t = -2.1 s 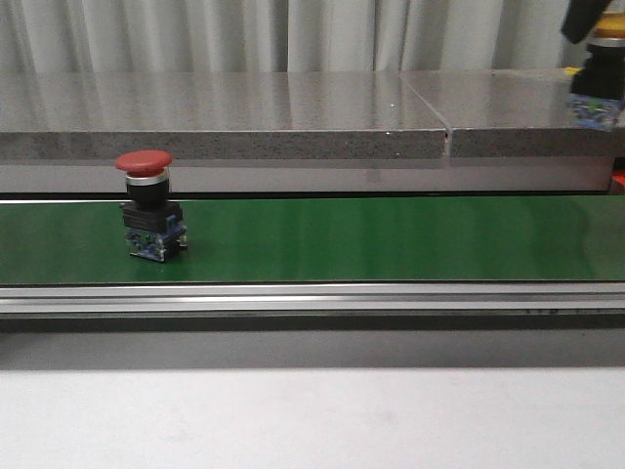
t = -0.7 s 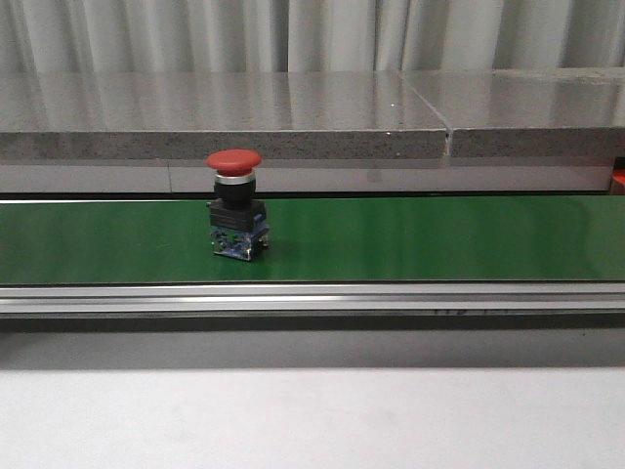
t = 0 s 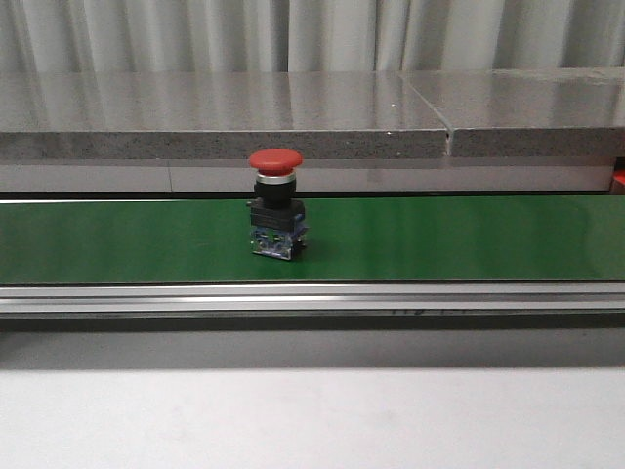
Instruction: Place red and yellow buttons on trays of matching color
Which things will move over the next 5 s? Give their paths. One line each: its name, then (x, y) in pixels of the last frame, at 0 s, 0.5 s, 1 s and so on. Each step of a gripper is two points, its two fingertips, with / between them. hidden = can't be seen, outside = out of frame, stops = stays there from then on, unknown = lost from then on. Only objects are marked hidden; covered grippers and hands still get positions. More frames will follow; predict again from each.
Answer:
red push button: (277, 205) (305, 204) (335, 204) (364, 204) (400, 204) (432, 203) (460, 202) (481, 198) (551, 126) hidden hidden
robot's right gripper: outside outside outside outside outside (593, 67)/outside (500, 151)/(548, 149) (466, 186)/(497, 182) (488, 113)/(520, 113) outside outside

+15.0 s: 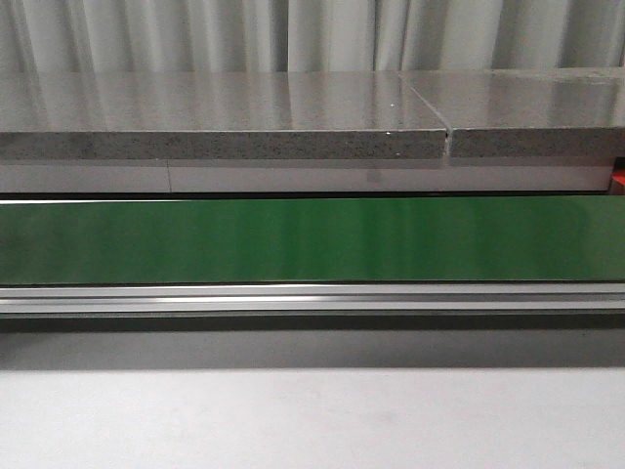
yellow push button: hidden hidden hidden hidden (10, 198) (27, 198) (55, 197) (84, 197) (112, 197) (141, 196) (172, 196)

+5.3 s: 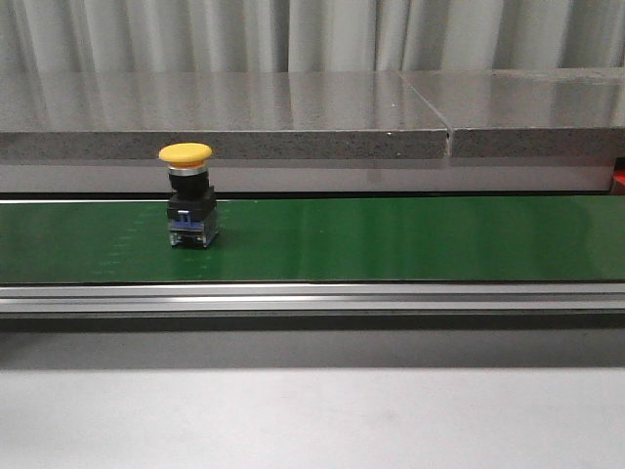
yellow push button: (190, 196) (217, 196) (244, 195) (274, 195) (303, 194) (333, 176) (364, 131) (572, 85) hidden hidden hidden
red push button with yellow tab: hidden hidden (0, 205) (9, 199) (30, 198) (59, 198) (90, 197) (118, 197) (147, 197) (178, 197) (208, 197)
robot's right gripper: outside outside outside (395, 36)/(471, 40) (309, 112)/(373, 109) (309, 168)/(345, 162) (322, 109)/(358, 109) (570, 34)/(615, 41) outside outside outside

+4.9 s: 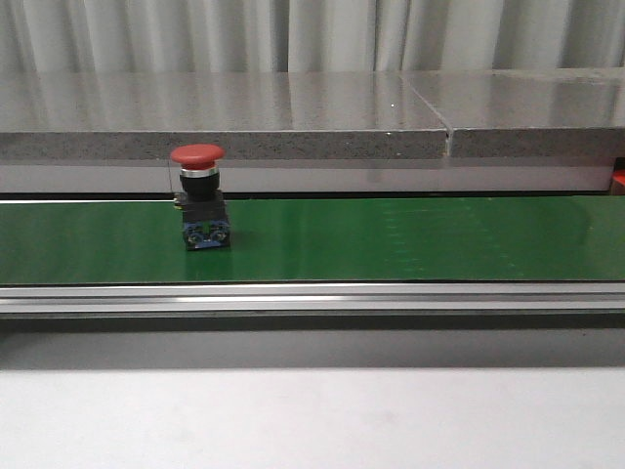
red push button with yellow tab: (202, 197) (230, 197) (260, 196) (288, 196) (316, 196) (347, 195) (377, 195) (405, 195) (438, 194) (473, 150) hidden
robot's right gripper: outside outside outside outside outside outside (570, 47)/outside (464, 132)/(522, 130) (420, 171)/(465, 165) (434, 143)/(466, 142) (607, 61)/outside

